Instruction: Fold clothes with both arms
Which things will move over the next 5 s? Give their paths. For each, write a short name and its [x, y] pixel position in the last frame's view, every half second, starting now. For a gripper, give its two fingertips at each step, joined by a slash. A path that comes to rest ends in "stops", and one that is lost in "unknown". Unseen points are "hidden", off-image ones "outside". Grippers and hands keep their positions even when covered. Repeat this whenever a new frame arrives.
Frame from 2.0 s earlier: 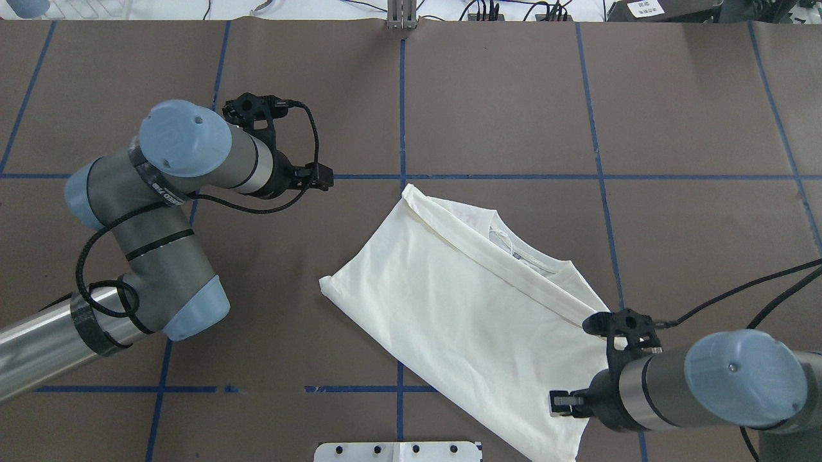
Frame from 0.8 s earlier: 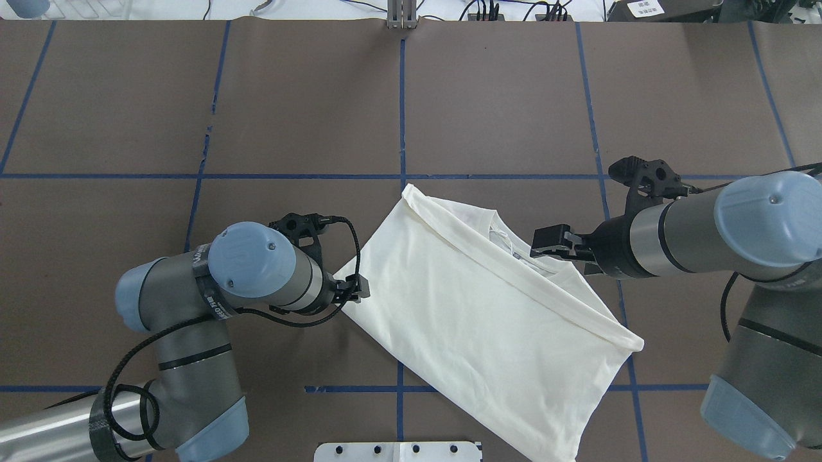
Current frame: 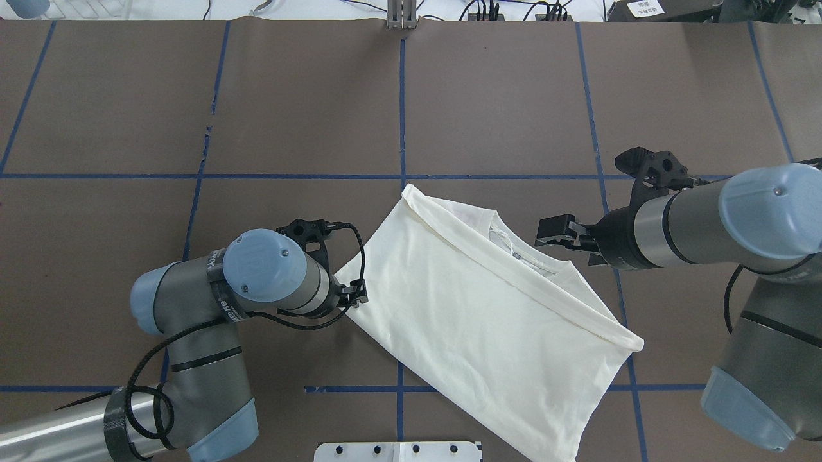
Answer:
white T-shirt: [485, 314] [484, 313] [471, 303] [450, 275] [429, 246] [412, 223] stops
robot's left gripper: [319, 308]/[357, 301] [344, 295]/[346, 294] [335, 255]/[336, 255] [336, 164]/[337, 164] [351, 113]/[353, 113] [329, 99]/[358, 98] [296, 114]/[340, 115] [267, 136]/[314, 138] [264, 143]/[311, 145] [267, 147]/[313, 148] [271, 150]/[317, 151]
robot's right gripper: [538, 241]/[588, 258] [540, 239]/[589, 256] [542, 235]/[591, 253] [544, 236]/[592, 254] [540, 234]/[588, 251] [524, 232]/[573, 247] [487, 247]/[539, 252] [457, 278]/[507, 280] [450, 307]/[499, 306] [455, 312]/[504, 312] [464, 313]/[513, 313]

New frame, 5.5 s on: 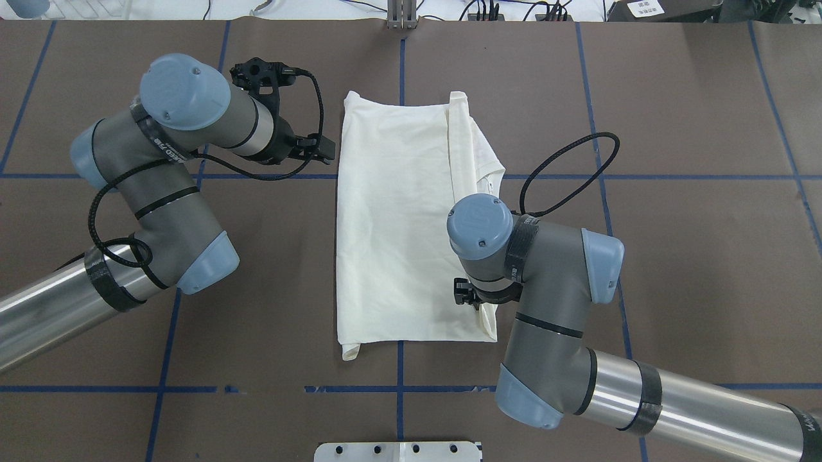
robot's left gripper: [281, 158]/[327, 158] [288, 162]/[334, 162] [297, 168]/[343, 166] [298, 169]/[344, 167] [312, 217]/[358, 205] [320, 322]/[366, 299] [337, 357]/[380, 332] [339, 344]/[375, 322] [342, 340]/[371, 322] [342, 343]/[369, 326] [349, 340]/[362, 332]
robot's right gripper: [480, 306]/[528, 304] [499, 299]/[548, 297] [535, 293]/[585, 289] [515, 259]/[565, 253] [484, 251]/[535, 247] [480, 252]/[532, 252] [477, 250]/[531, 251] stops

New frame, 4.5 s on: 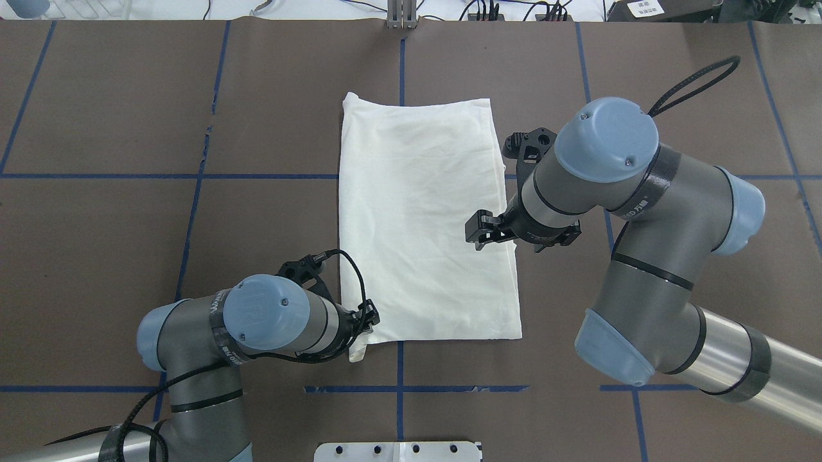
white T-shirt: [425, 223] [425, 224] [423, 227] [423, 228] [423, 228] [423, 228] [423, 228] [423, 228] [423, 228] [421, 228] [418, 239]
robot's left gripper: [342, 343]/[369, 326] [350, 339]/[361, 332] [353, 337]/[355, 336] [350, 336]/[353, 335] [350, 337]/[353, 335] [351, 336]/[354, 335] [351, 336]/[354, 335] [351, 336]/[354, 334] [352, 335]/[355, 334] [353, 335]/[356, 334] [355, 344]/[358, 342]
robot's right gripper: [480, 245]/[533, 247] [479, 245]/[532, 247] [472, 260]/[525, 270] [450, 302]/[496, 329] [458, 311]/[500, 340] [465, 315]/[507, 343] [471, 317]/[512, 345] [473, 321]/[507, 343] [485, 330]/[490, 334] [479, 324]/[480, 324] [481, 331]/[482, 332]

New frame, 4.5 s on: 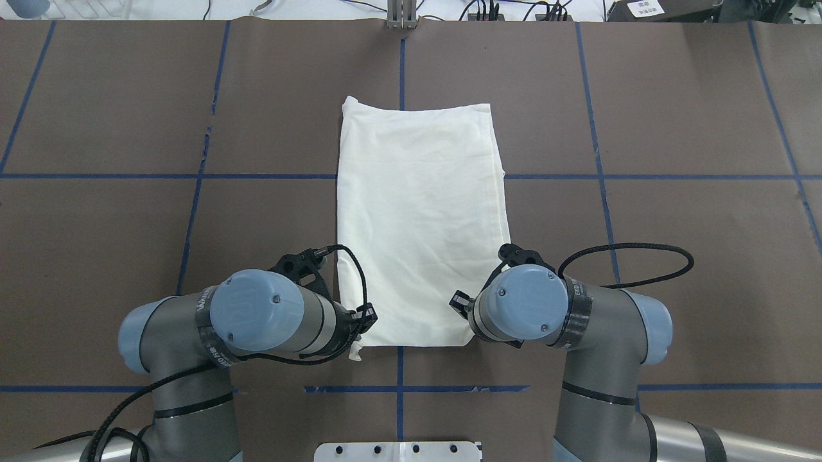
white T-shirt: [421, 228] [418, 240] [414, 251] [413, 225] [413, 198] [410, 179] stops
robot's left gripper: [353, 335]/[356, 334] [355, 345]/[358, 343] [353, 372]/[356, 371] [350, 289]/[353, 287] [343, 168]/[345, 167] [333, 122]/[343, 116] [308, 131]/[345, 111] [315, 163]/[353, 145] [331, 186]/[369, 170] [343, 186]/[379, 171] [347, 212]/[383, 199]
robot's right gripper: [479, 323]/[480, 324] [481, 332]/[482, 332] [473, 350]/[474, 351] [473, 263]/[474, 264] [464, 161]/[465, 162] [465, 129]/[472, 134] [473, 94]/[508, 115] [488, 84]/[530, 106] [491, 85]/[533, 106] [495, 84]/[537, 106] [500, 87]/[541, 109]

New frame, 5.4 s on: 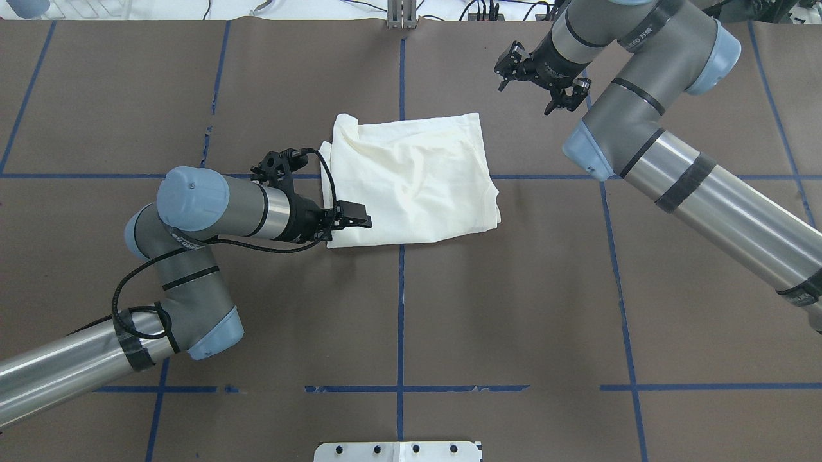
robot's left gripper: [333, 234]/[369, 222] [294, 212]/[330, 198] [119, 139]/[156, 136] outside outside outside outside outside outside outside outside
robot's right gripper: [503, 89]/[545, 110] [534, 92]/[577, 110] [659, 104]/[709, 105] [821, 152]/outside outside outside outside outside outside stops

